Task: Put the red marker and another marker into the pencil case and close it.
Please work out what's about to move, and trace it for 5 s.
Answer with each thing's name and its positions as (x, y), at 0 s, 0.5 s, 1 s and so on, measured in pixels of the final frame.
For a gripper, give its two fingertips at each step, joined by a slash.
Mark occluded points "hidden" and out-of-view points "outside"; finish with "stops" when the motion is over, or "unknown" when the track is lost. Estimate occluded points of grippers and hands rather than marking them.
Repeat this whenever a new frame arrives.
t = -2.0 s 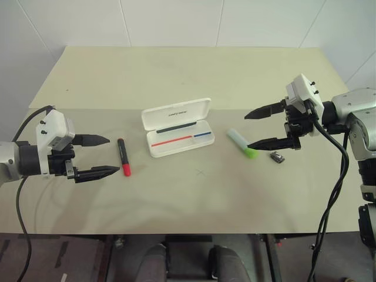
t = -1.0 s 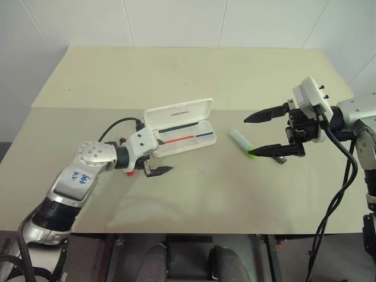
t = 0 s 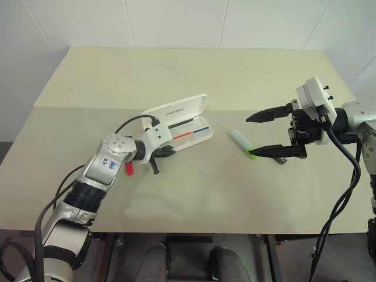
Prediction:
white pencil case: (177, 125) (187, 153) (203, 168) (203, 168) (203, 168) (203, 168) (203, 168) (203, 168) (207, 168) (209, 168) (204, 168)
red and black marker: (127, 156) (127, 156) (127, 156) (127, 156) (127, 156) (127, 156) (127, 156) (129, 156) (132, 155) (123, 157) (136, 186)
left gripper: (174, 147)/(176, 152) (172, 177)/(173, 182) (186, 188)/(186, 192) (191, 181)/(190, 211) (155, 159)/(164, 181) (120, 136)/(138, 151) (109, 135)/(133, 142) (110, 145)/(133, 149) (119, 149)/(140, 152) (119, 150)/(129, 152) (142, 179)/(146, 187)
right gripper: (246, 120)/(248, 152) (250, 120)/(253, 152) (251, 123)/(253, 155) (251, 123)/(254, 155) (248, 114)/(252, 148) (244, 106)/(251, 141) (239, 100)/(247, 137) (230, 112)/(236, 148) (231, 110)/(237, 146) (230, 109)/(236, 145) (233, 106)/(237, 142)

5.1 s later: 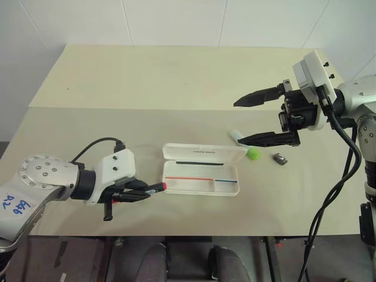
red and black marker: (139, 193) (171, 182) (192, 174) (194, 168) (195, 166) (195, 166) (194, 166) (189, 166) stops
green-capped highlighter: (245, 145) (245, 145) (245, 145) (245, 145) (245, 145) (245, 145) (244, 144) (241, 142) (243, 127) (237, 97) (209, 170)
left gripper: (148, 186)/(151, 196) (180, 177)/(182, 185) (201, 170)/(202, 180) (205, 162)/(206, 182) (200, 162)/(202, 186) (177, 151)/(183, 175) (136, 102)/(151, 130) (170, 108)/(178, 133) (166, 107)/(175, 133) (160, 112)/(168, 138) (150, 131)/(155, 158)
right gripper: (233, 105)/(237, 141) (248, 120)/(252, 154) (258, 131)/(263, 164) (257, 131)/(261, 165) (258, 134)/(258, 164) (260, 139)/(252, 160) (259, 139)/(248, 156) (257, 139)/(244, 152) (256, 131)/(247, 139) (252, 104)/(244, 115) (223, 164)/(224, 181)

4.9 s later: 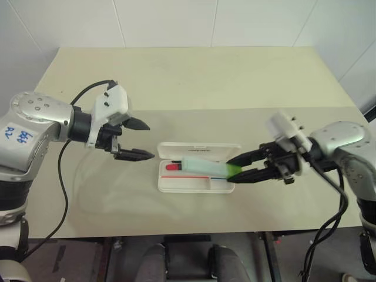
green-capped highlighter: (211, 168) (191, 182) stops
small dark pencil sharpener: hidden hidden hidden hidden (274, 156) (274, 156) (267, 160) (240, 176) (224, 183) (220, 184) (220, 184)
left gripper: (150, 129)/(155, 156) (150, 144)/(153, 172) (156, 147)/(158, 176) (163, 147)/(164, 177) (176, 140)/(175, 174) (192, 129)/(192, 164) (195, 127)/(197, 160) (183, 131)/(184, 163) (180, 133)/(181, 164) (177, 131)/(179, 162) (164, 93)/(171, 120)
right gripper: (226, 163)/(227, 180) (202, 176)/(202, 189) (210, 173)/(211, 190) (226, 166)/(229, 191) (264, 151)/(259, 174) (281, 146)/(268, 160) (267, 156)/(260, 164) (238, 173)/(236, 180) (223, 179)/(221, 188) (223, 167)/(222, 194) (251, 136)/(251, 165)

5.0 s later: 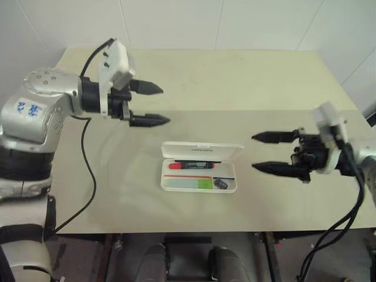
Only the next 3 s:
white pencil case: (201, 167) (201, 167) (201, 168) (201, 175) (201, 176) (198, 176) (194, 177)
left gripper: (163, 92)/(171, 120) (169, 112)/(173, 127) (178, 143)/(177, 145) (176, 170)/(176, 173) (165, 164)/(169, 167) (77, 102)/(95, 110) outside
right gripper: (251, 137)/(251, 165) (241, 121)/(241, 156) (239, 115)/(236, 148) (241, 120)/(237, 151) (246, 120)/(241, 148) (287, 113)/(274, 126) (341, 118)/(321, 113)

